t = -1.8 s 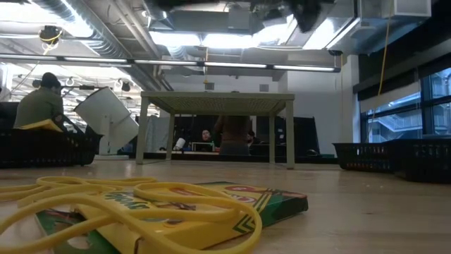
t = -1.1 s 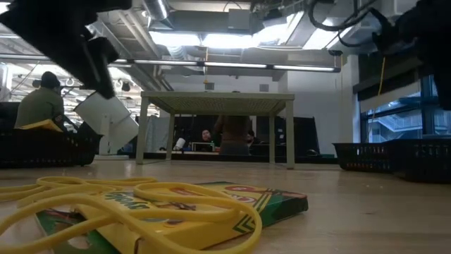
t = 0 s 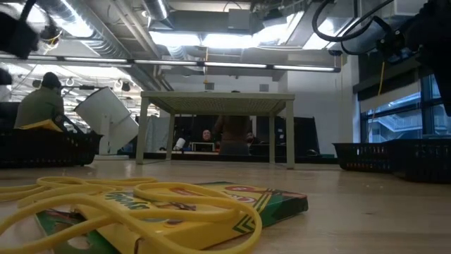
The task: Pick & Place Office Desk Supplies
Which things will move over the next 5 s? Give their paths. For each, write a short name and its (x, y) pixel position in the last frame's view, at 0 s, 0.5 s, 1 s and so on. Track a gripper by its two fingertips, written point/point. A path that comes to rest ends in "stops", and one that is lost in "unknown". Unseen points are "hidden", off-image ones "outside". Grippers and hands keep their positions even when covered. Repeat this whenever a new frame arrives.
blue-handled scissors: hidden hidden hidden (20, 113) hidden hidden hidden hidden hidden (284, 24) (349, 88)
robot's left gripper: outside outside outside (10, 102)/(7, 101) outside outside outside outside outside (194, 8)/outside (100, 86)/(75, 66)
robot's right gripper: outside outside outside (432, 84)/(434, 100) outside outside outside outside outside (293, 32)/(294, 33) (366, 96)/(368, 96)

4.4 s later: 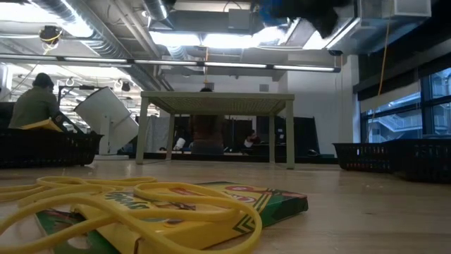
blue-handled scissors: (271, 11) (336, 75) (366, 113) (366, 139) (366, 162) stops
black-handled scissors: hidden hidden hidden hidden hidden hidden hidden hidden (153, 41) (265, 6) (266, 7)
robot's left gripper: outside (111, 85)/(90, 65) (70, 83)/(31, 58) (43, 80)/outside outside outside outside (24, 105)/(23, 105) (154, 39)/(154, 40) outside outside
robot's right gripper: (271, 7)/(272, 9) (360, 92)/(361, 92) (366, 108)/(368, 108) (365, 121)/(373, 117) (359, 122)/(376, 114) (358, 122)/(375, 115) (367, 127)/(382, 120) (297, 86)/(308, 93) outside outside outside

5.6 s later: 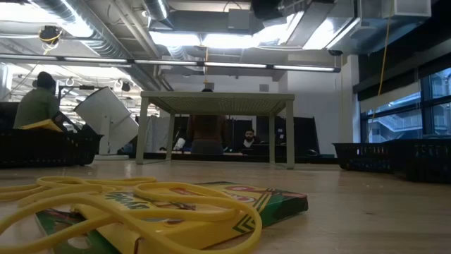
black-handled scissors: (266, 9) (316, 36) (395, 91) (439, 133) hidden hidden hidden hidden hidden hidden hidden
robot's left gripper: outside outside (185, 38)/(180, 37) outside outside outside outside outside outside outside outside
robot's right gripper: outside outside (407, 84)/(407, 84) outside (448, 130)/outside (448, 131)/outside (447, 131)/outside (446, 125)/outside (334, 58)/(343, 66) outside outside

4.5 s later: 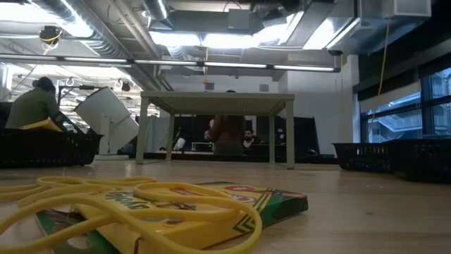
yellow rubber band: hidden hidden hidden hidden hidden (358, 75) (394, 105) (419, 123) (426, 123) (428, 124) (426, 128)
robot's left gripper: outside outside outside outside outside (140, 46)/(126, 34) (129, 70)/(115, 59) (130, 69)/(116, 58) (116, 72)/(96, 57) (102, 74)/(76, 55) (95, 75)/(66, 53)
robot's right gripper: outside outside outside outside outside (356, 63)/(356, 63) (427, 109)/(428, 108) outside outside outside outside/(447, 109)

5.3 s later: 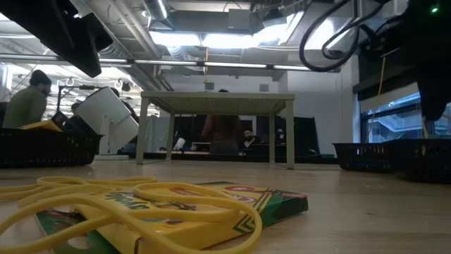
yellow rubber band: (74, 188) (74, 188) (74, 188) (75, 188) (77, 188) (98, 99) (129, 23) hidden hidden hidden hidden
robot's left gripper: (95, 75)/(67, 53) (78, 87)/(39, 65) (67, 165)/outside (120, 189)/(74, 197) (102, 195)/(101, 195) (121, 87)/(121, 87) outside outside outside outside outside
robot's right gripper: (442, 111)/(443, 104) (428, 111)/(437, 104) (422, 112)/(431, 106) (413, 112)/(424, 107) (404, 112)/(416, 108) (395, 111)/(406, 109) (275, 15)/(276, 44) outside outside outside outside

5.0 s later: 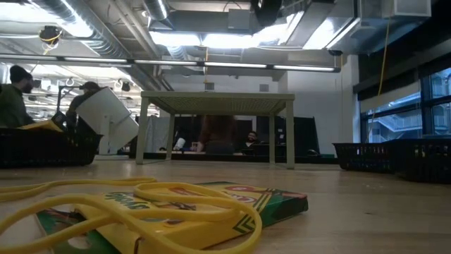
yellow rubber band: (53, 188) (53, 188) (53, 188) (53, 188) (53, 188) (53, 188) (53, 188) (52, 188) (70, 147) (99, 88) hidden
robot's left gripper: outside (197, 31)/(194, 21) (170, 48)/(164, 38) (161, 41)/(153, 29) (129, 71)/(115, 59) (21, 156)/outside outside outside (14, 113)/(14, 113) outside outside
robot's right gripper: outside (290, 35)/(290, 35) (448, 88)/(448, 88) outside outside (443, 89)/outside (439, 89)/(450, 89) (423, 89)/(435, 90) (408, 86)/(419, 91) outside/(299, 19) outside

